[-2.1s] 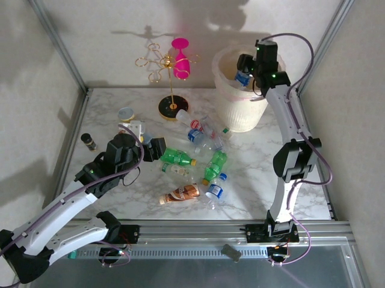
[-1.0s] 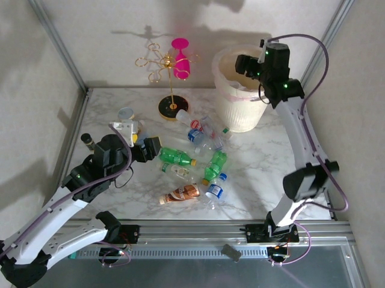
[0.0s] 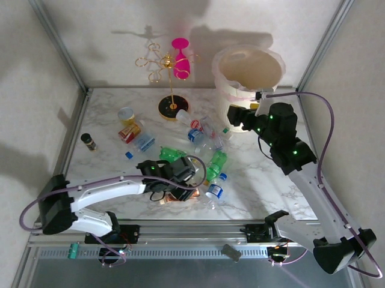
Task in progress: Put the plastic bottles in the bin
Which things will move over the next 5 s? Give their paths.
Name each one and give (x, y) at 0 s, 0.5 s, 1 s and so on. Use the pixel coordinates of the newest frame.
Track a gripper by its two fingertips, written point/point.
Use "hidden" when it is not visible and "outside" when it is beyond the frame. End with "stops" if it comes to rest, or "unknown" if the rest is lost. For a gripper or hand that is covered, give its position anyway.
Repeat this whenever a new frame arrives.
brown coffee bottle: (181, 194) (181, 194) (180, 196) hidden hidden (182, 150) (184, 150) (187, 146) (198, 134) (225, 102) (252, 71)
robot's left gripper: (176, 177)/(189, 190) (178, 183)/(189, 197) (180, 184)/(188, 194) (183, 175)/(192, 184) (177, 149)/(188, 158) (177, 148)/(188, 156) (180, 150)/(191, 158) (179, 147)/(194, 159) (150, 137)/(169, 148) (148, 148)/(168, 150) (158, 147)/(178, 151)
robot's right gripper: (231, 107)/(250, 106) (232, 112)/(250, 111) (231, 112)/(250, 111) (234, 111)/(252, 110) (216, 122)/(230, 118) (188, 145)/(197, 132) (176, 153)/(183, 140) (178, 146)/(184, 138) (201, 112)/(212, 108) (250, 48)/(265, 50) (251, 52)/(265, 56)

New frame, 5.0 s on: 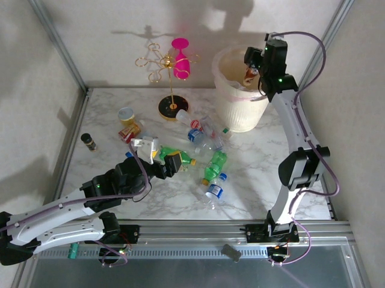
brown coffee bottle: (252, 71) (246, 79) hidden hidden hidden hidden hidden hidden hidden hidden hidden
clear bottle with dark blue label and blue cap: (215, 191) (215, 191) (215, 191) (215, 191) (215, 191) (215, 191) (217, 191) (219, 191) (222, 177) (226, 134) (241, 82)
robot's left gripper: (158, 147)/(178, 151) (159, 149)/(179, 153) (158, 150)/(178, 155) (150, 151)/(170, 153) (144, 150)/(165, 150) (146, 151)/(167, 152) (153, 151)/(174, 153) (152, 146)/(174, 149) (154, 145)/(174, 149) (160, 142)/(179, 146) (153, 135)/(173, 140)
robot's right gripper: (251, 51)/(265, 55) (238, 66)/(254, 71) (243, 53)/(262, 59) (210, 104)/(228, 105) (217, 168)/(235, 178) (209, 185)/(225, 195) (211, 186)/(223, 195) (216, 187)/(225, 194) (221, 175)/(230, 181) (218, 131)/(230, 132) (247, 65)/(261, 68)

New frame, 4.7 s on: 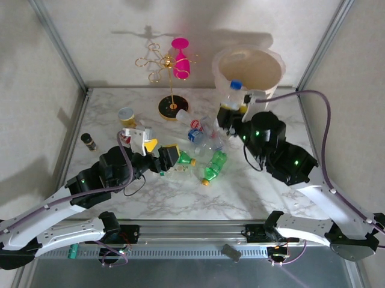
clear bottle with dark blue label and blue cap: (229, 109) (250, 64) (249, 66) hidden hidden hidden hidden hidden hidden hidden hidden
robot's left gripper: (157, 140)/(177, 144) (154, 136)/(174, 141) (154, 137)/(174, 142) (153, 138)/(174, 143) (153, 141)/(174, 144) (146, 140)/(169, 137) (126, 137)/(146, 127) (133, 135)/(153, 130) (137, 133)/(156, 131) (138, 134)/(156, 131) (141, 142)/(157, 135)
robot's right gripper: (223, 107)/(236, 107) (254, 49)/(267, 52) (242, 59)/(252, 61) (236, 77)/(249, 79) (236, 68)/(254, 72) (235, 66)/(255, 68) (215, 115)/(232, 113) (211, 128)/(226, 126) (209, 130)/(225, 127) (208, 131)/(223, 128) (207, 132)/(222, 129)

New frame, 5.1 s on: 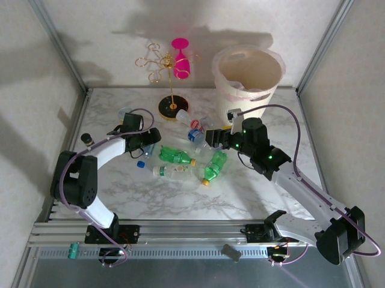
clear bottle with light blue label and blue cap: (147, 150) (147, 150) (145, 150) (147, 144) (154, 131) (163, 136) (166, 137) (167, 138) (174, 135) (193, 126) (228, 89)
robot's left gripper: (141, 143)/(157, 137) (138, 147)/(152, 142) (136, 149)/(150, 145) (137, 143)/(147, 140) (149, 124)/(159, 125) (164, 132)/(173, 138) (166, 129)/(176, 135) (167, 131)/(178, 136) (164, 128)/(181, 138) (142, 131)/(160, 130) (135, 140)/(150, 135)
robot's right gripper: (207, 132)/(222, 129) (206, 133)/(221, 130) (205, 133)/(221, 131) (203, 134)/(219, 131) (196, 130)/(210, 125) (177, 126)/(187, 119) (168, 127)/(178, 124) (165, 129)/(172, 128) (170, 126)/(178, 125) (193, 117)/(202, 117) (236, 76)/(247, 78)

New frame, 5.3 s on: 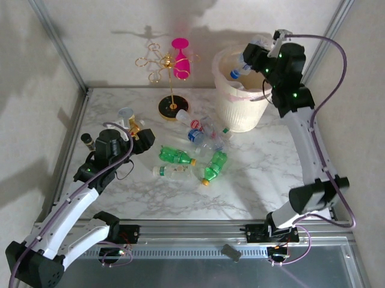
bottle with red and gold label: (132, 132) (132, 132) (132, 132) (132, 132) (132, 132) (132, 132) (132, 132) (132, 132) (136, 131) (139, 132) (140, 132)
robot's left gripper: (136, 136)/(151, 131) (134, 136)/(150, 131) (132, 138)/(148, 132) (127, 133)/(144, 126) (115, 133)/(135, 123) (115, 124)/(134, 115) (116, 125)/(136, 118) (121, 125)/(139, 120) (130, 126)/(146, 122) (130, 133)/(144, 130) (133, 132)/(143, 130)
robot's right gripper: (249, 47)/(260, 51) (245, 54)/(255, 58) (234, 67)/(248, 74) (242, 54)/(259, 61) (224, 85)/(243, 87) (215, 104)/(232, 103) (208, 115)/(222, 113) (206, 118)/(219, 116) stops

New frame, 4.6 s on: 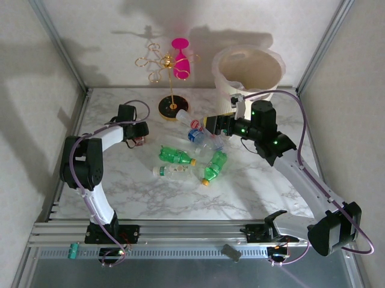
bottle with red and gold label: (139, 132) (141, 131) (148, 119) (163, 125) (175, 132) (178, 133) (177, 133) (190, 126) (232, 75) (248, 61) (242, 70)
robot's left gripper: (130, 133)/(144, 130) (134, 132)/(144, 130) (132, 118)/(142, 116) (153, 122)/(163, 124) (172, 132)/(180, 137) (173, 132)/(182, 137) (169, 130)/(186, 140) (153, 125)/(174, 133) (136, 128)/(158, 133) (142, 132)/(165, 138) (146, 134)/(168, 139)
robot's right gripper: (205, 120)/(218, 117) (205, 120)/(218, 117) (207, 118)/(220, 116) (202, 122)/(214, 121) (184, 117)/(195, 116) (176, 118)/(182, 118) (177, 117)/(180, 117) (188, 113)/(193, 113) (237, 65)/(243, 66) (256, 40)/(262, 42) (242, 59)/(247, 61)

